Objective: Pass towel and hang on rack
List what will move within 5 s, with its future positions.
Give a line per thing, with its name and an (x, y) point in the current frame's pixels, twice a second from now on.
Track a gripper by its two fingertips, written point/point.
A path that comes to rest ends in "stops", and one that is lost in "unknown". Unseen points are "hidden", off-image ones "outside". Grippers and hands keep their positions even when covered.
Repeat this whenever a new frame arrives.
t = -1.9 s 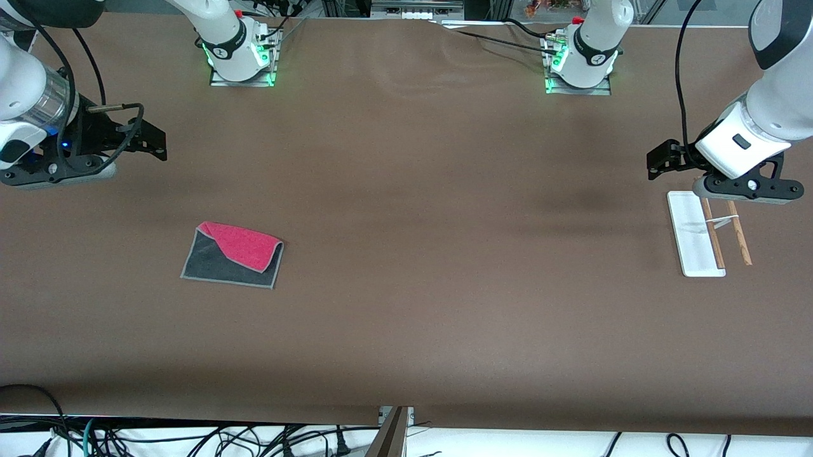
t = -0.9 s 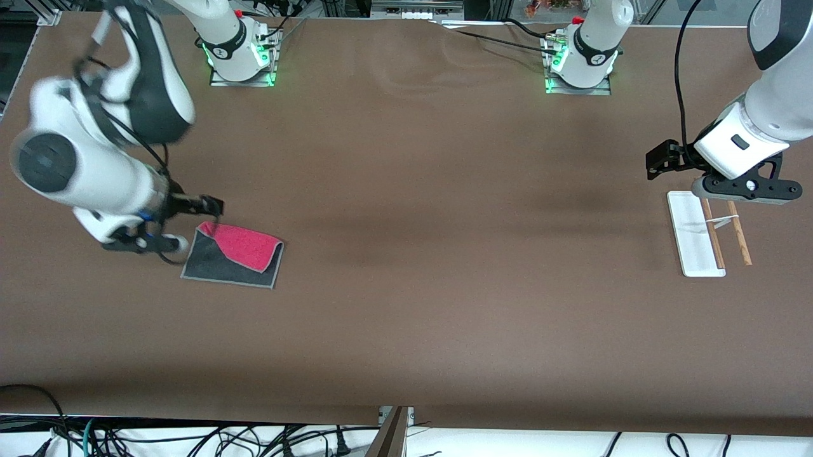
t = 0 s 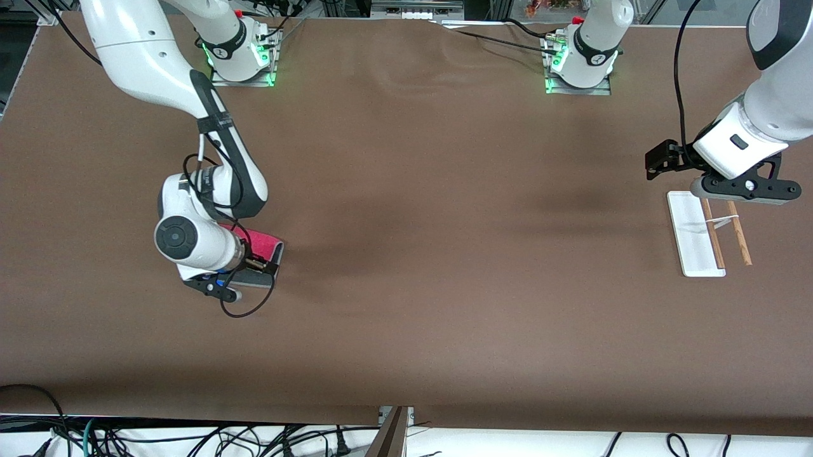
pink and grey towel: (234, 255) (234, 255) (234, 255) (234, 255) (234, 255) (235, 255) (249, 259) (262, 262) (291, 246) (333, 209) (376, 172)
robot's left gripper: (650, 174)/(700, 179) (650, 174)/(700, 179) (650, 174)/(700, 179) (650, 174)/(700, 179) (651, 174)/(701, 179) (645, 173)/(695, 179) (639, 173)/(689, 180) (642, 176)/(692, 182) (642, 176)/(692, 183) (628, 165)/(675, 172) (584, 149)/(625, 166)
robot's right gripper: (238, 255)/(269, 267) (248, 263)/(276, 276) (251, 268)/(275, 278) (255, 271)/(270, 277) (256, 270)/(270, 276) (265, 271)/(266, 271) (264, 266)/(264, 266) (258, 249)/(258, 249) (273, 214)/(273, 214) (285, 179)/(285, 179) (358, 134)/(359, 134)

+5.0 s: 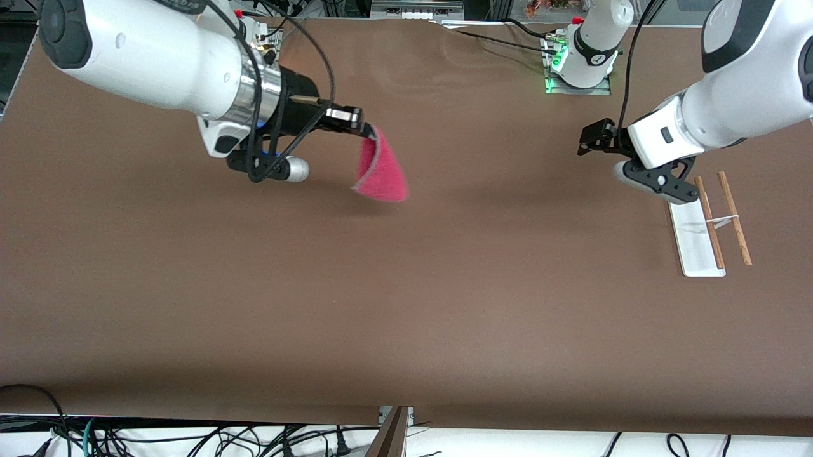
pink and grey towel: (380, 169) (440, 160) (472, 154) (453, 158) (453, 159) (456, 159) (459, 158) (454, 201) (483, 192) (560, 189) (662, 209)
robot's left gripper: (582, 150)/(622, 167) (544, 152)/(567, 185) (514, 162)/(517, 203) (485, 155)/(481, 196) (474, 160)/(472, 201) (462, 171)/(461, 181) (463, 177)/(463, 177) (463, 177)/(463, 178) (486, 169)/(486, 170) (572, 155)/(572, 156) (692, 170)/(692, 171)
robot's right gripper: (366, 131)/(366, 131) (449, 109)/(450, 109) (472, 107)/(472, 107) (473, 110)/(473, 110) (473, 111)/(473, 111) (473, 111)/(473, 111) (474, 110)/(474, 110) (447, 122)/(466, 132) (351, 135)/(373, 152) (234, 141)/(273, 141) (157, 171)/(205, 169)

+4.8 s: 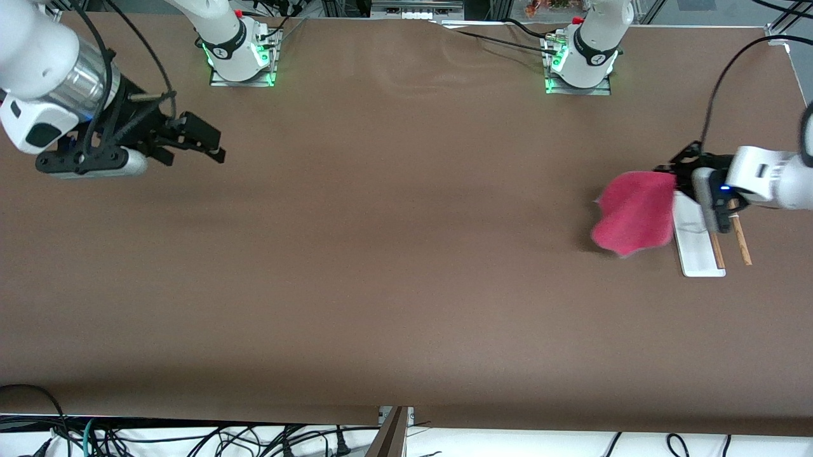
pink and grey towel: (634, 212) (716, 202) (717, 204) stops
robot's left gripper: (654, 169)/(654, 170) (747, 173)/(747, 174) (765, 196)/(765, 197) (757, 211)/(759, 212) (755, 206)/(773, 221) (794, 212)/outside (757, 202)/(796, 224) (681, 190)/(727, 202) (684, 166)/(736, 176) (663, 154)/(714, 157) (676, 170)/(727, 170)
robot's right gripper: (177, 160)/(223, 157) (137, 190)/(185, 190) (135, 190)/(182, 189) (132, 189)/(180, 189) stops

